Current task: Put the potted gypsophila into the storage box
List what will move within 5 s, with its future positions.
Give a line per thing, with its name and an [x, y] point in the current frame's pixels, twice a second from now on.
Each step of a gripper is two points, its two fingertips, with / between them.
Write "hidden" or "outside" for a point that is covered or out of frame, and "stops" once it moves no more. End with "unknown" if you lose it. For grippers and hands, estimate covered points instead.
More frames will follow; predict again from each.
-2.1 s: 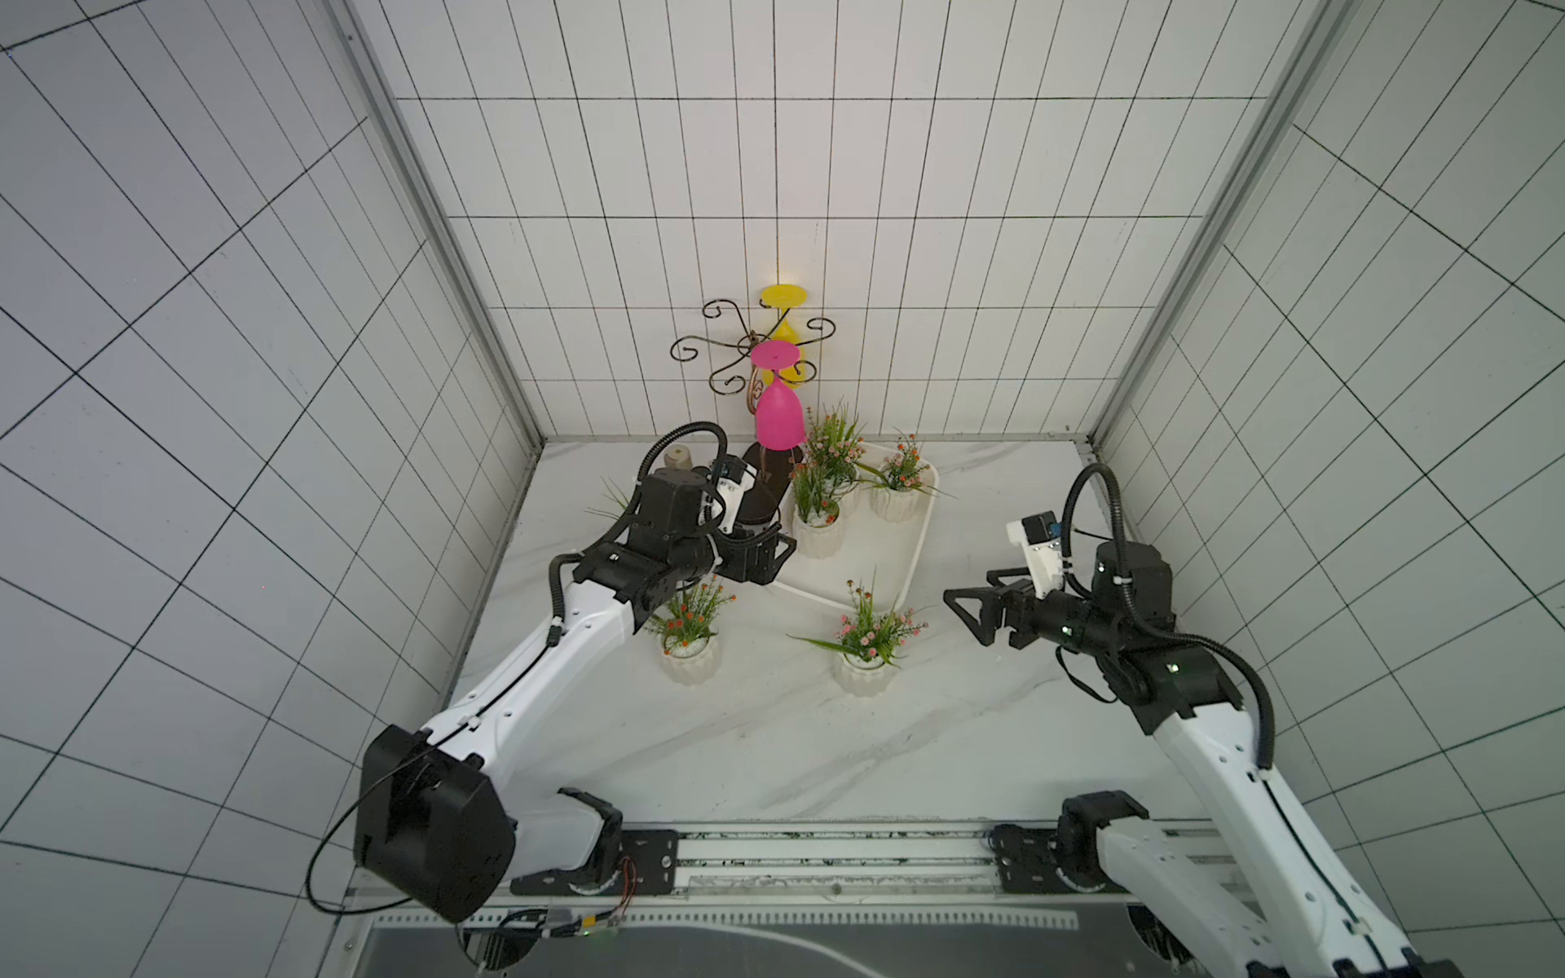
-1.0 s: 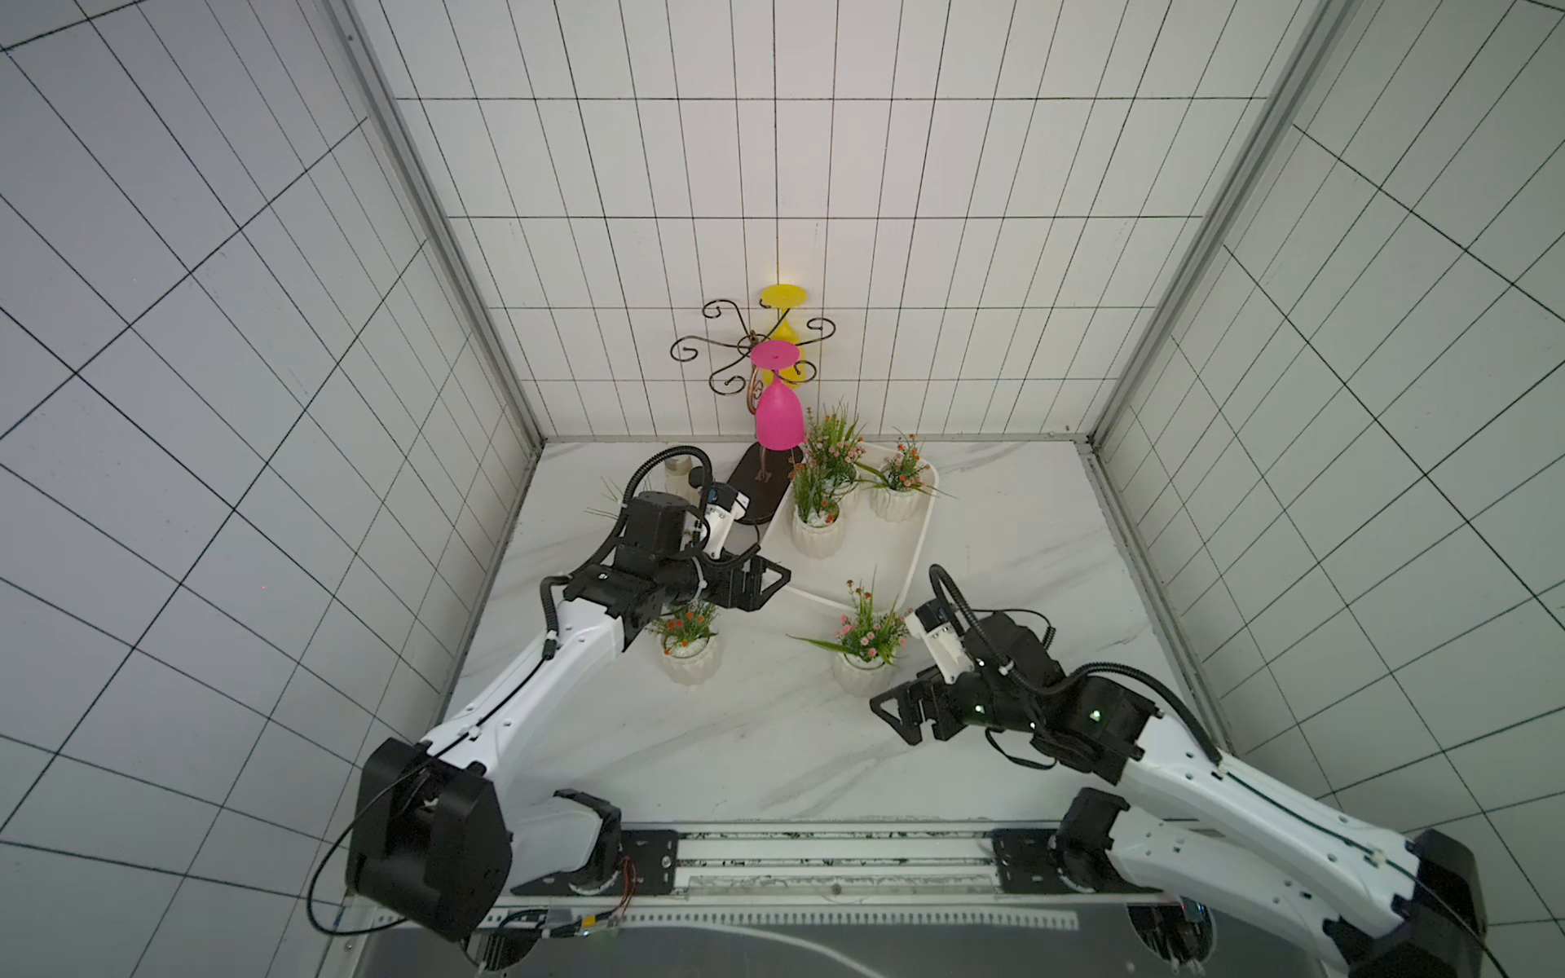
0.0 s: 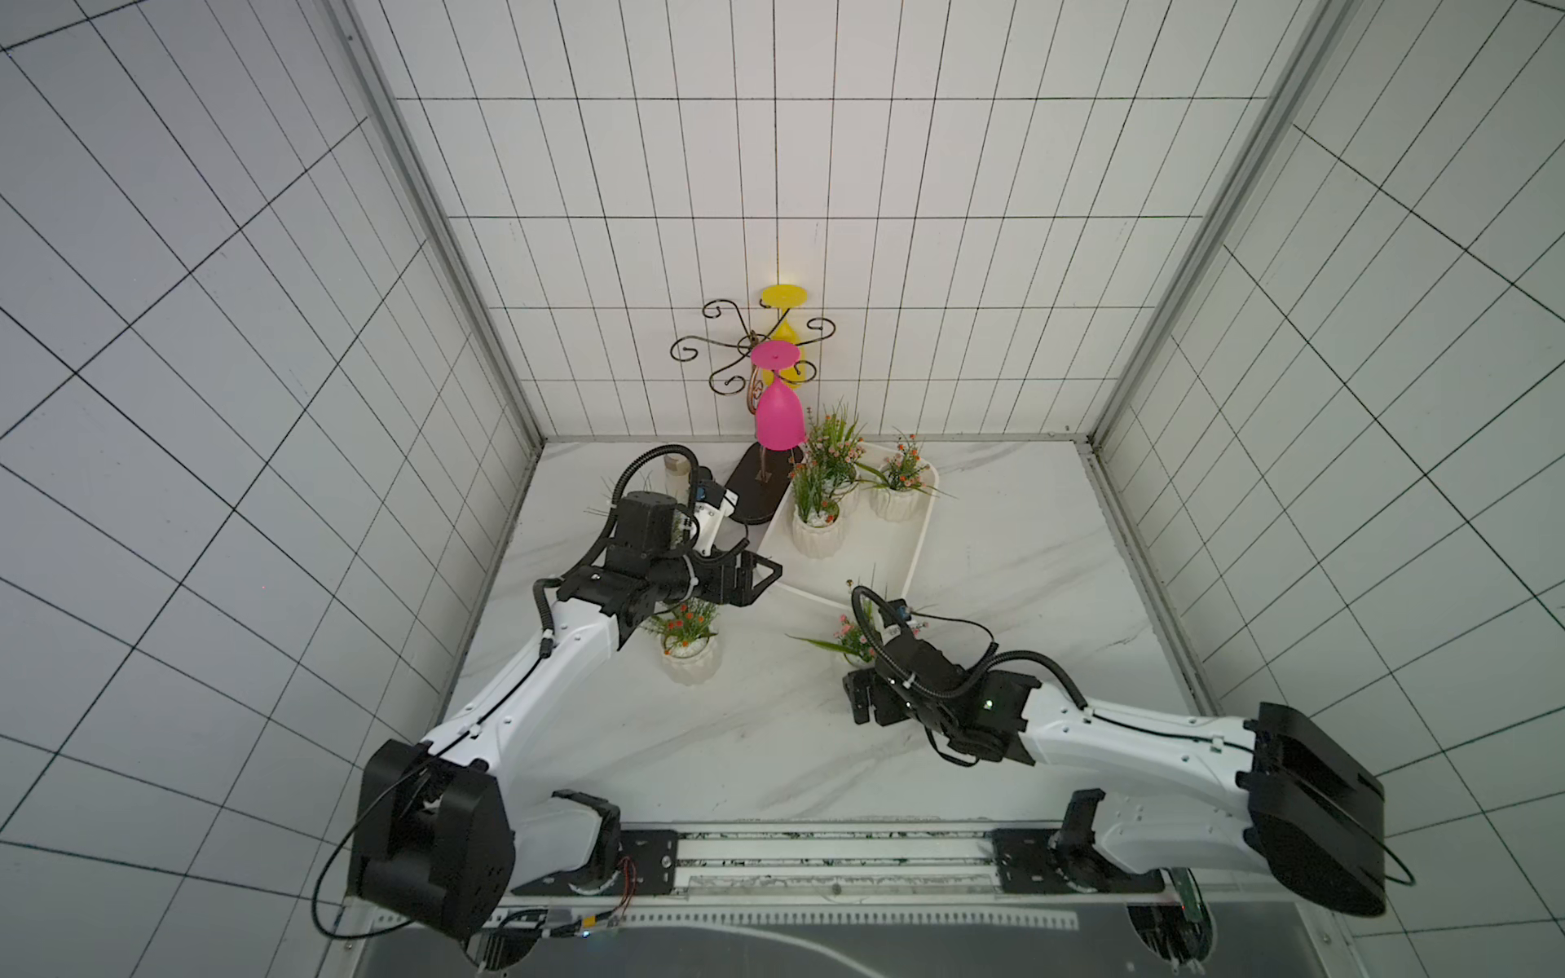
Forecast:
pink-flowered plant in white pot: [866, 648] [866, 648] [864, 646] [863, 645] [863, 645] [863, 645] [877, 640] [902, 643] [915, 648] [915, 607] [912, 567]
right gripper: [846, 680]/[873, 670] [841, 665]/[868, 658] [839, 655]/[866, 649] [839, 650]/[863, 645] [841, 646]/[859, 643] [841, 647]/[854, 645] [849, 644]/[861, 642] [873, 648]/[885, 645] [883, 653]/[895, 650] [884, 612]/[896, 609] [883, 572]/[895, 570]

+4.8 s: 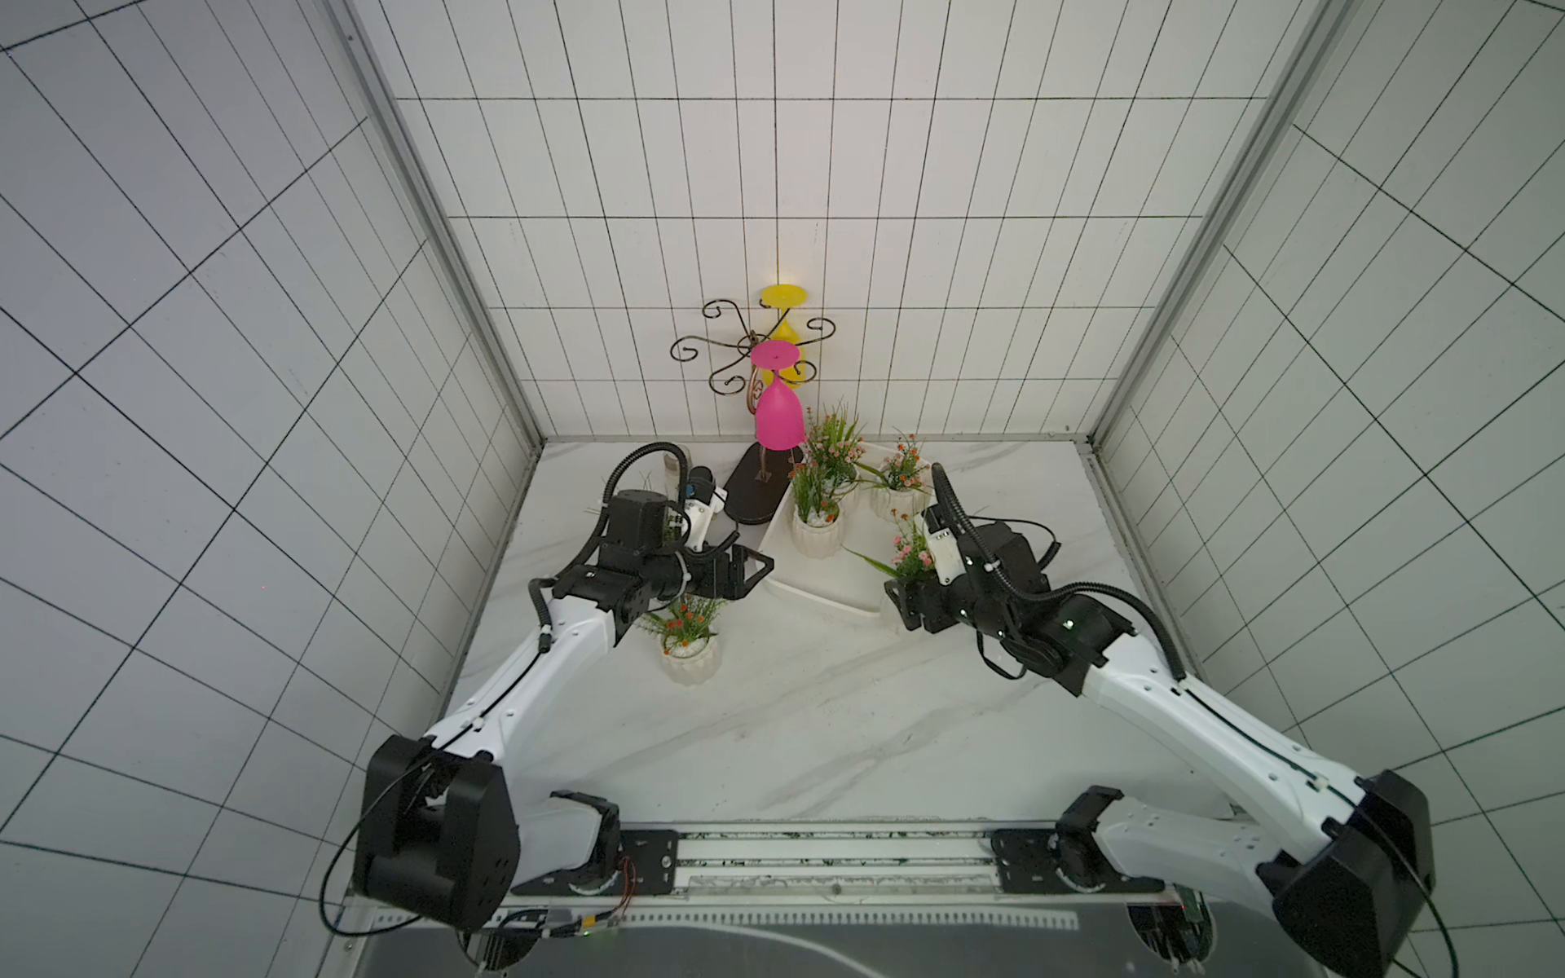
pink-flowered plant in white pot: [915, 582] [905, 547] [893, 513] [882, 495] [880, 491] [877, 489] [875, 490] [873, 494] [873, 501] stops
right gripper: [885, 587]/[897, 584] [876, 553]/[889, 550] [866, 521]/[878, 518] [858, 502]/[870, 500] [855, 496]/[868, 493] [853, 493]/[865, 491] [851, 493]/[863, 490] [850, 499]/[862, 496] [848, 507]/[861, 504] [846, 515]/[863, 510] [863, 513]/[882, 504]

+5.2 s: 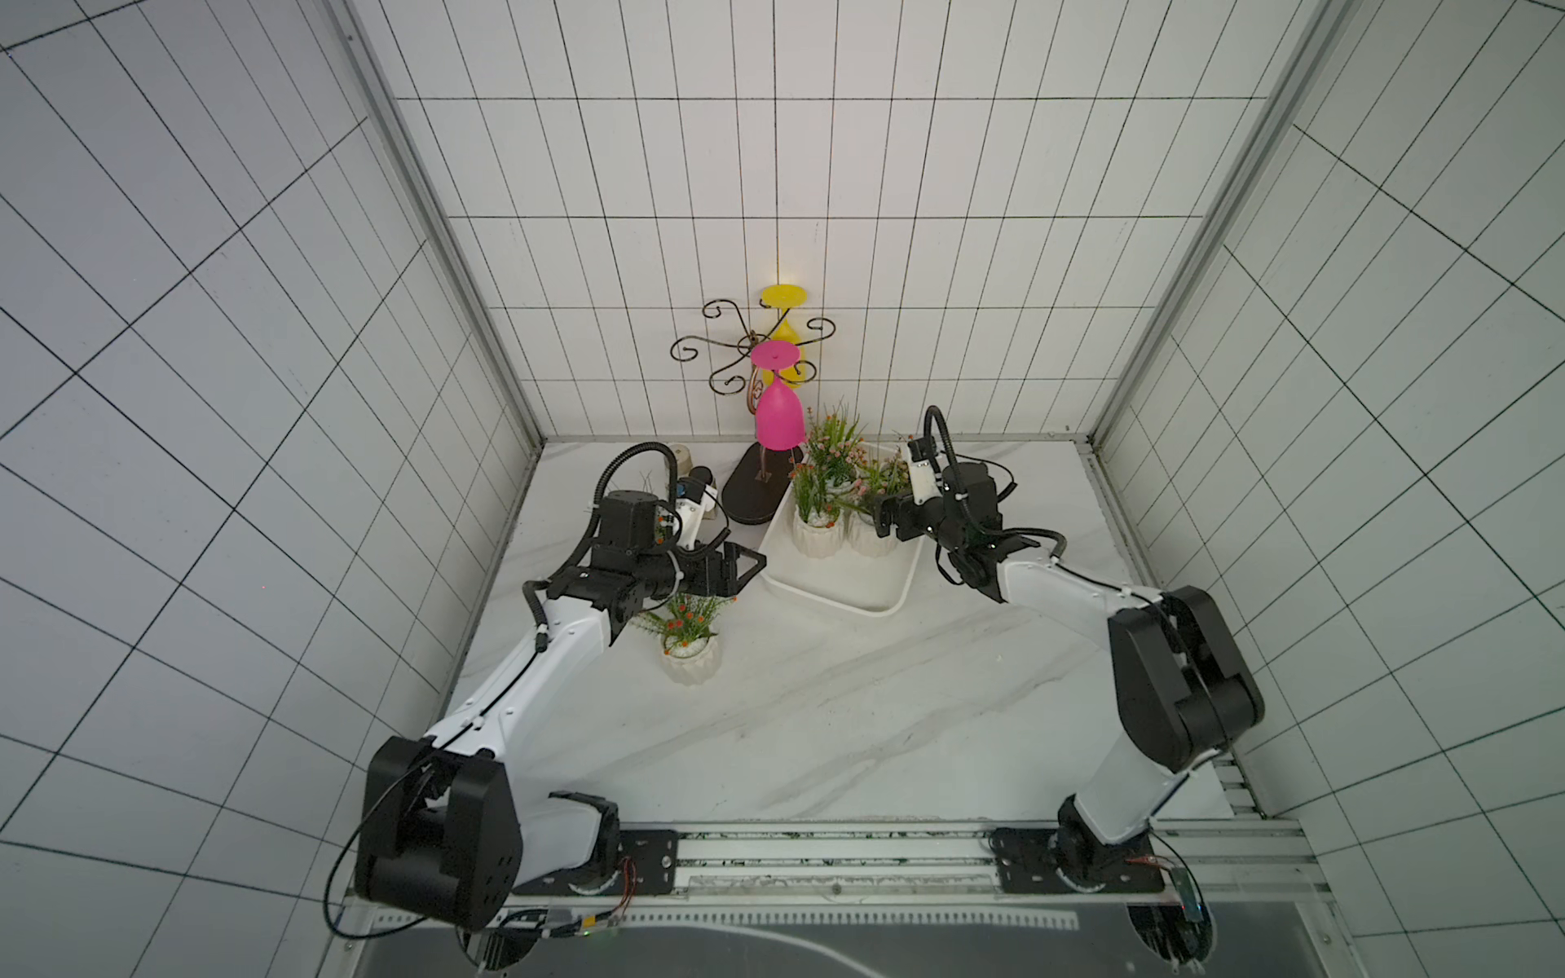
left gripper: [768, 562]/[758, 557] [768, 562]/[758, 557] [777, 566]/[766, 561] [772, 581]/[756, 575] [732, 609]/[706, 600] [709, 658]/[677, 653] [713, 648]/[682, 643] stops
right gripper: [871, 511]/[890, 501] [897, 531]/[913, 524] [908, 555]/[922, 550] [900, 579]/[912, 573] [895, 592]/[907, 585] stops

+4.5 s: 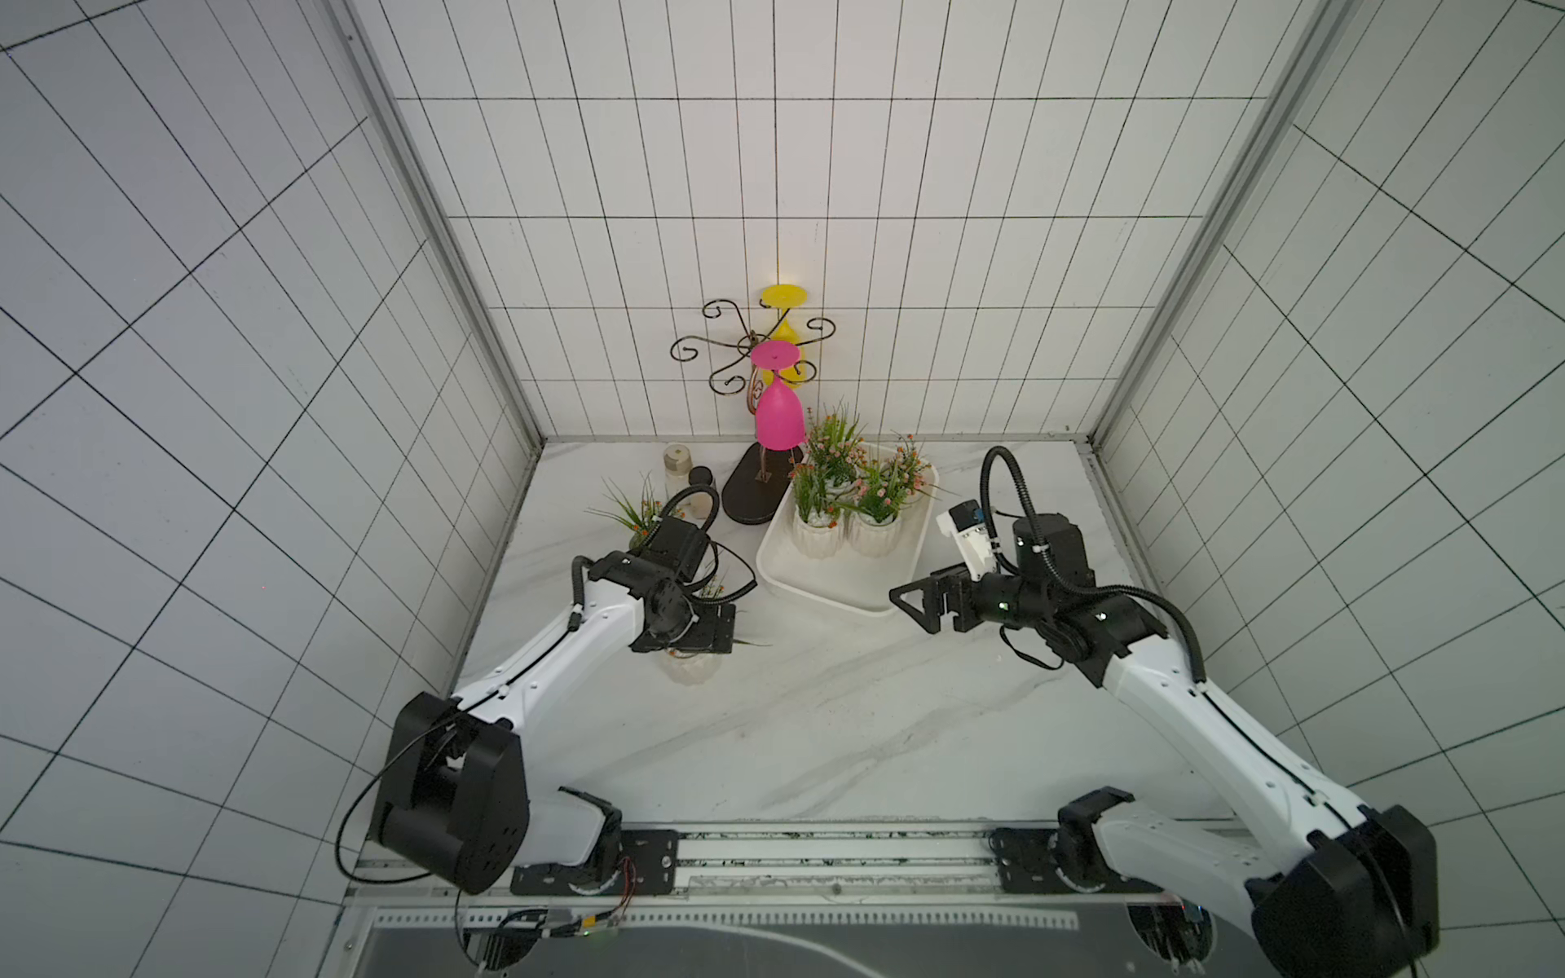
red-flowered plant in white pot: [690, 638] [690, 638] [690, 638] [690, 638] [690, 638] [690, 638] [699, 619] [726, 574] [768, 535] [798, 525] [808, 523]
left gripper: [726, 638]/[697, 633] [722, 644]/[692, 639] [721, 643]/[691, 638] [720, 639]/[695, 636] [718, 638]/[700, 636] [715, 640]/[701, 638] [719, 623]/[707, 620] [742, 583]/[730, 580] [783, 544]/[770, 541] [809, 530]/[797, 528] [818, 528]/[806, 526]

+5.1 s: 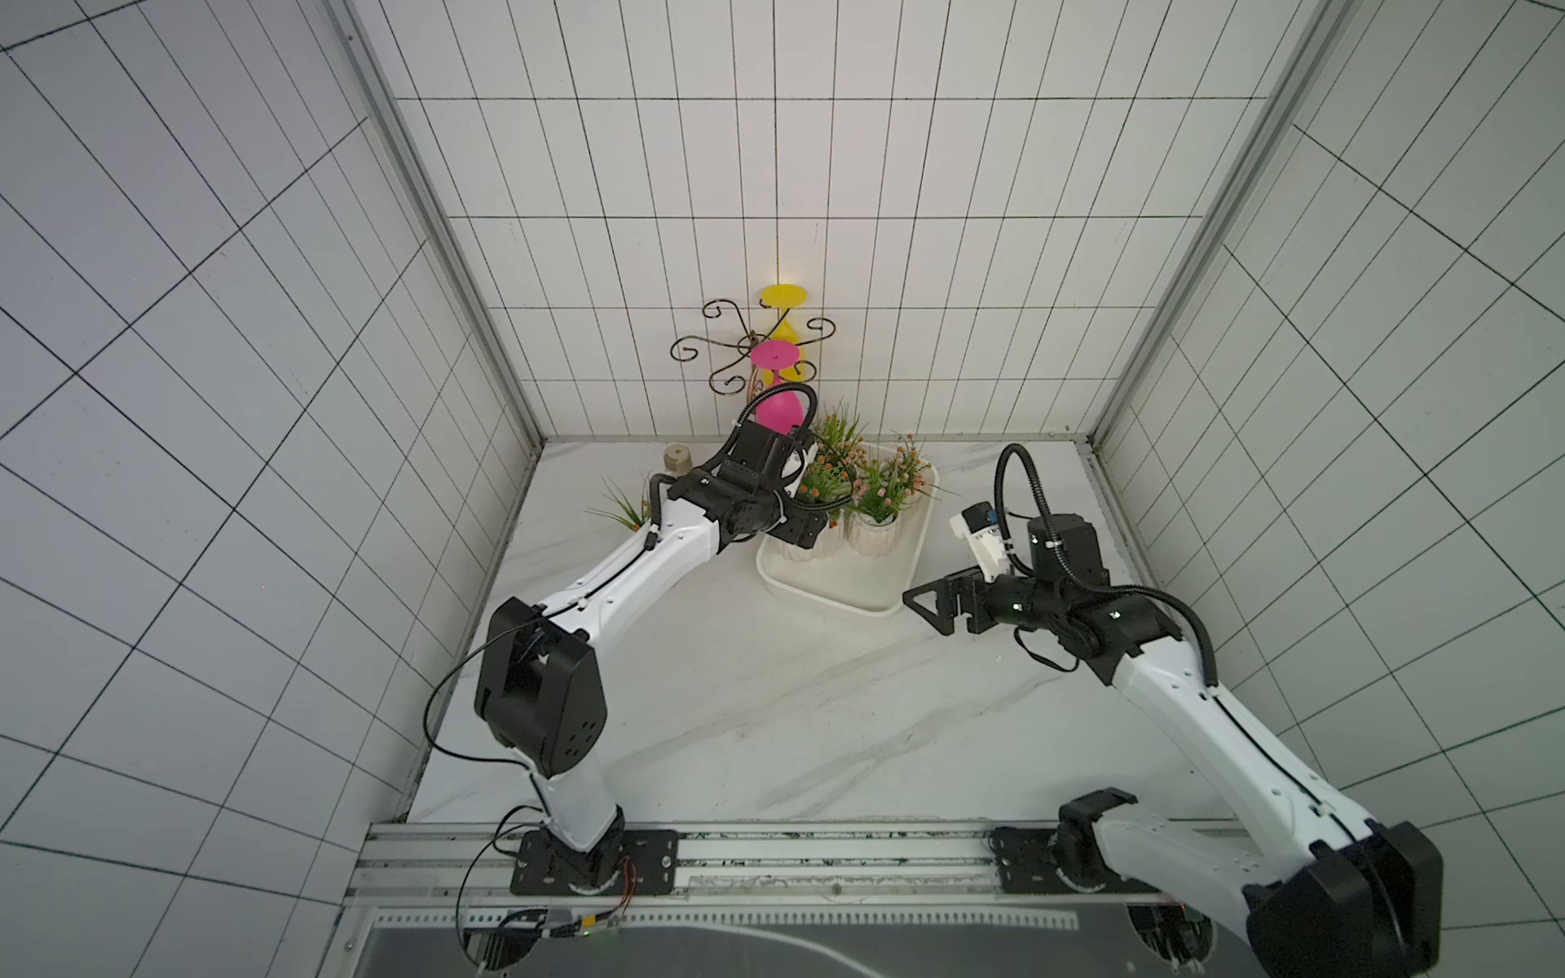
left gripper: [819, 528]/[807, 526] [821, 537]/[809, 535] [819, 547]/[807, 545] [819, 559]/[807, 557] [823, 564]/[809, 559] [828, 565]/[802, 556] [816, 577]/[786, 567] [786, 589]/[757, 581] [732, 597]/[703, 592] [708, 580]/[679, 577] [697, 562]/[668, 560]

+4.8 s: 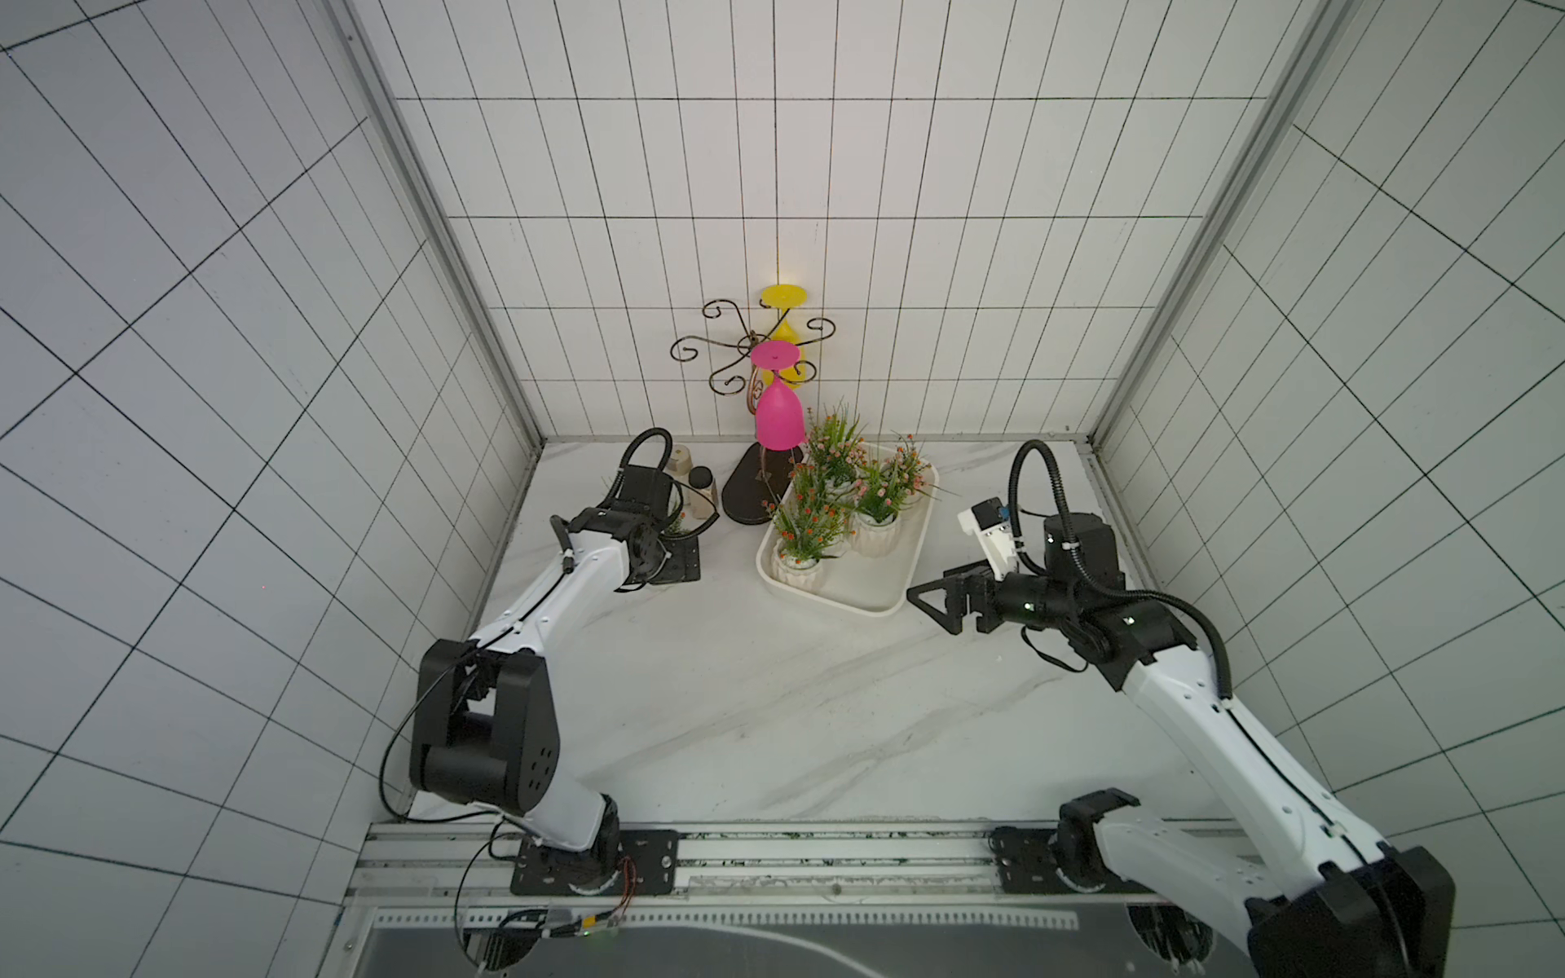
green grassy plant in white pot: [653, 540] [653, 540] [653, 540] [653, 540] [653, 540] [653, 540] [659, 544] [672, 532] [689, 520] [740, 508] [802, 501]
left gripper: [697, 565]/[668, 562] [697, 556]/[668, 554] [696, 549]/[667, 546] [693, 545]/[665, 542] [688, 541]/[665, 541] [684, 542]/[668, 542] [683, 542]/[671, 542] [693, 534]/[680, 532] [707, 524]/[694, 522] [760, 508]/[748, 505] [822, 499]/[812, 494]

